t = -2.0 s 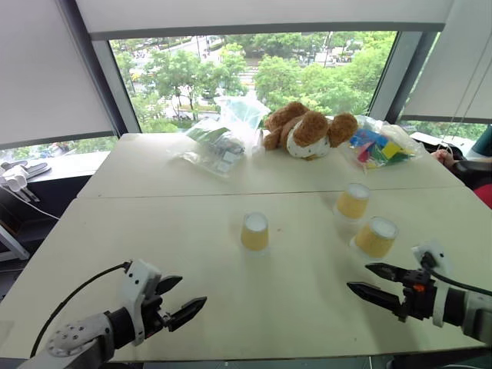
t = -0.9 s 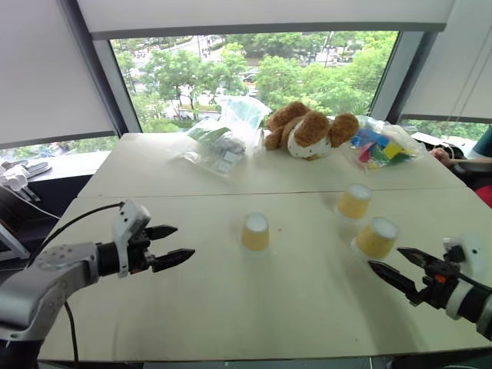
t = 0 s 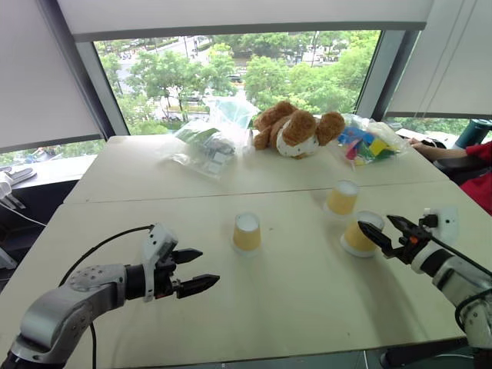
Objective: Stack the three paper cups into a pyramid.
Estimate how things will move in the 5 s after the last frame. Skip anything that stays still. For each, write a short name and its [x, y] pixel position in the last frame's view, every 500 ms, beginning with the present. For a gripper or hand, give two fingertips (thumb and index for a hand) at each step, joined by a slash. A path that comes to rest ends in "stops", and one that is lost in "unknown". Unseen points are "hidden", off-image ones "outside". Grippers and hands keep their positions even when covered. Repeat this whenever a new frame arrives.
yellow paper cup: [362, 234] [359, 233] [360, 234] [364, 234] [362, 234] [362, 234] [346, 238] [330, 243] [317, 247] stops
left gripper: [203, 253]/[220, 278] [202, 254]/[219, 277] [203, 257]/[221, 281] [203, 263]/[221, 287] [202, 268]/[221, 291] [206, 268]/[224, 292] [204, 267]/[222, 291] [201, 267]/[219, 289] [198, 266]/[217, 289] [198, 251]/[218, 271] [196, 254]/[216, 273]
right gripper: [386, 215]/[357, 221] [377, 214]/[350, 220] [378, 221]/[350, 226] [390, 219]/[361, 222] [397, 220]/[366, 223] [384, 224]/[352, 226] [364, 224]/[336, 231] [345, 224]/[321, 236] [344, 213]/[321, 228] [364, 177]/[336, 181] [366, 179]/[338, 183]
human hand: [414, 141]/[409, 142] [415, 142]/[410, 144] [417, 143]/[412, 144] [421, 145]/[415, 148] [423, 145]/[417, 149] [421, 146]/[415, 150] [421, 147]/[415, 149] [420, 147]/[415, 148] [420, 148]/[414, 148] [413, 145]/[407, 145] [414, 146]/[409, 146]

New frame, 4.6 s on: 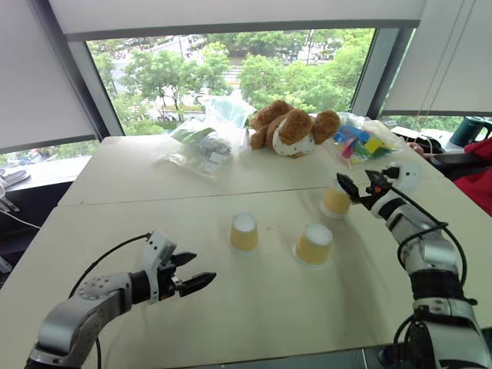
yellow paper cup: [337, 199] [343, 205] [349, 212] [354, 222] [352, 246] [348, 251] [349, 253] stops
yellow paper cup: [244, 234] [245, 234] [246, 234] [247, 234] [247, 234] [247, 234] [247, 234] [249, 235] [252, 234] [252, 229] [279, 210]
left gripper: [197, 254]/[216, 274] [196, 253]/[215, 273] [195, 252]/[215, 271] [196, 253]/[215, 272] [200, 258]/[218, 278] [200, 258]/[218, 278] [203, 248]/[219, 269] [220, 217]/[230, 239] [242, 210]/[249, 235] [256, 205]/[262, 229] [285, 188]/[292, 209]
right gripper: [365, 170]/[336, 173] [367, 181]/[339, 186] [368, 193]/[341, 198] [369, 207]/[343, 214] [367, 229]/[340, 236] [363, 233]/[335, 240] [373, 233]/[341, 243] [401, 226]/[371, 244] [389, 230]/[363, 255] [369, 242]/[344, 269] [381, 244]/[354, 266]
human hand: [413, 145]/[407, 145] [414, 147]/[409, 146] [416, 148]/[411, 147] [418, 149]/[413, 148] [419, 149]/[414, 148] [419, 149]/[414, 148] [419, 150]/[415, 149] [422, 152]/[418, 152] [425, 153]/[420, 152] [424, 151]/[418, 151] [420, 150]/[415, 150]

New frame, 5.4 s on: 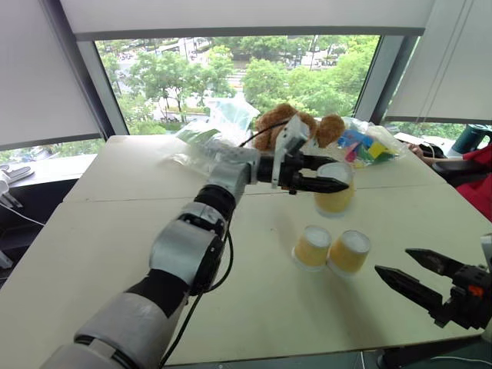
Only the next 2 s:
yellow paper cup: [334, 190] [344, 210] [352, 226] stops
left gripper: [341, 163]/[350, 186] [355, 185]/[362, 210] [367, 203]/[372, 228] [364, 201]/[371, 228] [361, 201]/[371, 240]
right gripper: [404, 250]/[374, 266] [410, 253]/[377, 269] [416, 254]/[380, 270] [408, 250]/[373, 265] [407, 249]/[372, 264]

